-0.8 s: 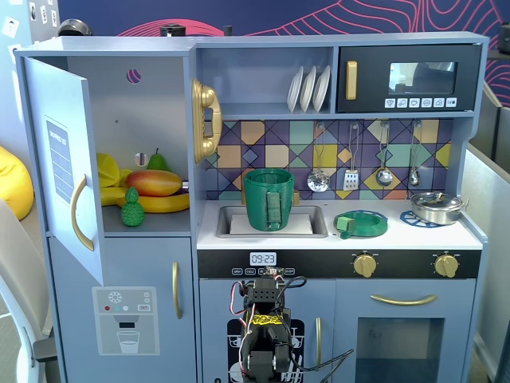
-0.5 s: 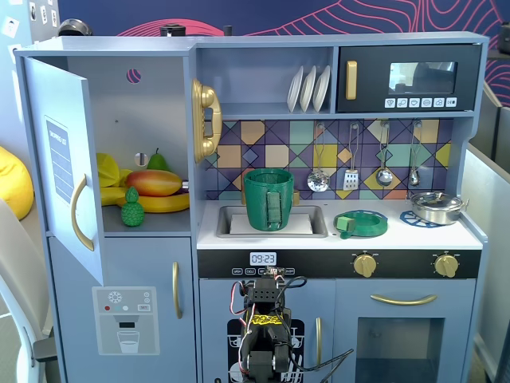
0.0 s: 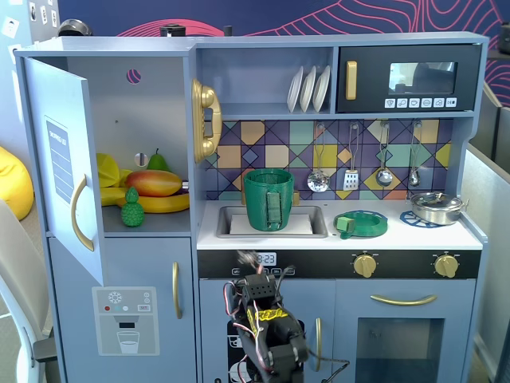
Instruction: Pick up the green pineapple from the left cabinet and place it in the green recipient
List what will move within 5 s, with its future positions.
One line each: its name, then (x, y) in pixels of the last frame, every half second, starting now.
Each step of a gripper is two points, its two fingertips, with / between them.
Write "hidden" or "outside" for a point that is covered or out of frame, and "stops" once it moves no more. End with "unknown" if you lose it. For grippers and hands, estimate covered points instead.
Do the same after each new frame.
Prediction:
green toy pineapple: (132, 208) (132, 208) (132, 208) (132, 208) (132, 208) (132, 208) (135, 209) (183, 187) hidden hidden hidden
gripper: (249, 319)/(248, 319) (191, 237)/(186, 239) (166, 209)/(136, 218) (155, 202)/(124, 211) (146, 201)/(115, 211) (135, 195)/(111, 204) (138, 199)/(131, 204) (188, 181)/(181, 186) (274, 154)/(267, 156) (278, 148)/(263, 150) (275, 156)/(244, 159)

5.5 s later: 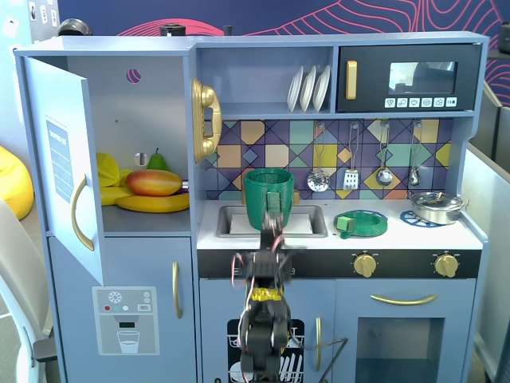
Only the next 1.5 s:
gripper: (278, 265)/(250, 263) (275, 348)/(257, 345) (275, 351)/(257, 349) unknown

